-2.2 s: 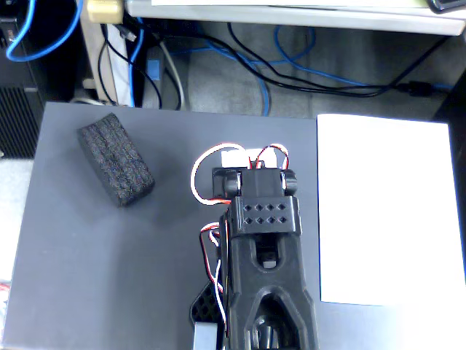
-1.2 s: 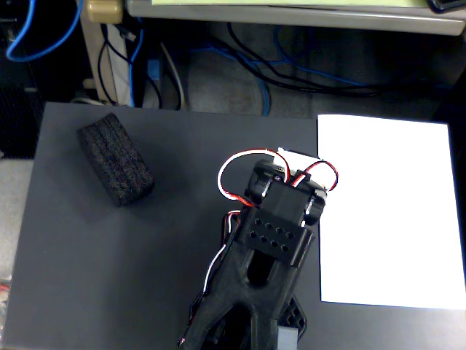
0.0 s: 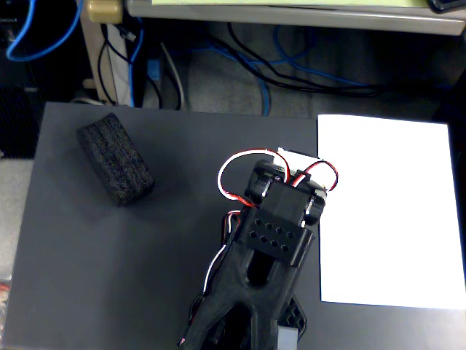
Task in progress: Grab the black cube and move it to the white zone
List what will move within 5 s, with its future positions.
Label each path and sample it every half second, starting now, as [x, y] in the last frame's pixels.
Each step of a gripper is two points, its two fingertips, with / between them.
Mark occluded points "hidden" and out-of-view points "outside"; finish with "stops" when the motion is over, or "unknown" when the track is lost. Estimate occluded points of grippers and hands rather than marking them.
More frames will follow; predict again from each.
white robot gripper: [292, 179]/[290, 186] [278, 147]/[277, 154] [257, 105]/[258, 112] [230, 77]/[234, 83] [182, 105]/[189, 108] [133, 132]/[145, 133] [104, 156]/[122, 153] [97, 155]/[139, 139] [76, 164]/[141, 139] [70, 180]/[135, 147] [68, 181]/[130, 144]

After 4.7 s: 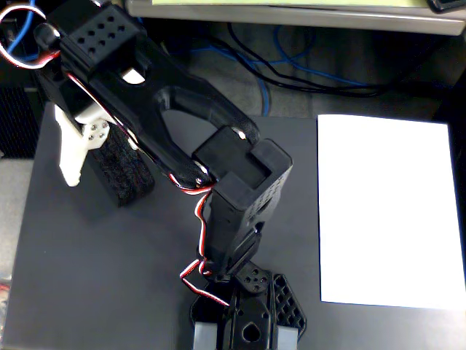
black foam block: [116, 159] [116, 159] [120, 156] [123, 155] [110, 158] [98, 162] [100, 164] [102, 165] [110, 158] [110, 132] [120, 109]
white robot gripper: [73, 184]/[135, 147] [66, 179]/[127, 142] [76, 173]/[136, 139] [82, 169]/[141, 138] [79, 163]/[141, 133] [77, 172]/[139, 141] [78, 195]/[138, 160] [88, 197]/[140, 164] [103, 193]/[143, 167] [94, 163]/[135, 151] [90, 128]/[136, 134]

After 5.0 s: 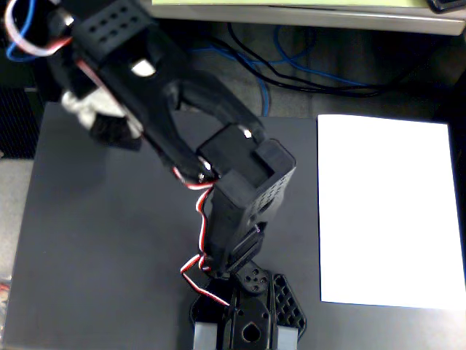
black foam block: [120, 109] hidden [370, 89] [453, 204] [407, 152] [395, 161] [378, 170] stops
white robot gripper: [90, 128]/[136, 134] [261, 62]/[262, 106] [354, 61]/[353, 105] [447, 186]/[434, 231] [399, 135]/[387, 173] [387, 142]/[378, 179] [400, 91]/[390, 144] [318, 40]/[309, 100] [305, 56]/[294, 127] [298, 80]/[286, 149] [298, 115]/[289, 163]

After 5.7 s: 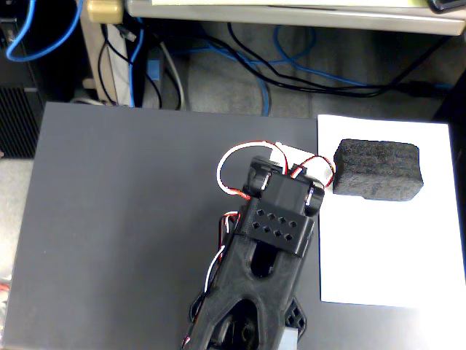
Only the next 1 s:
white robot gripper: [299, 164]/[292, 182] [297, 170]/[292, 183] [295, 175]/[293, 183]

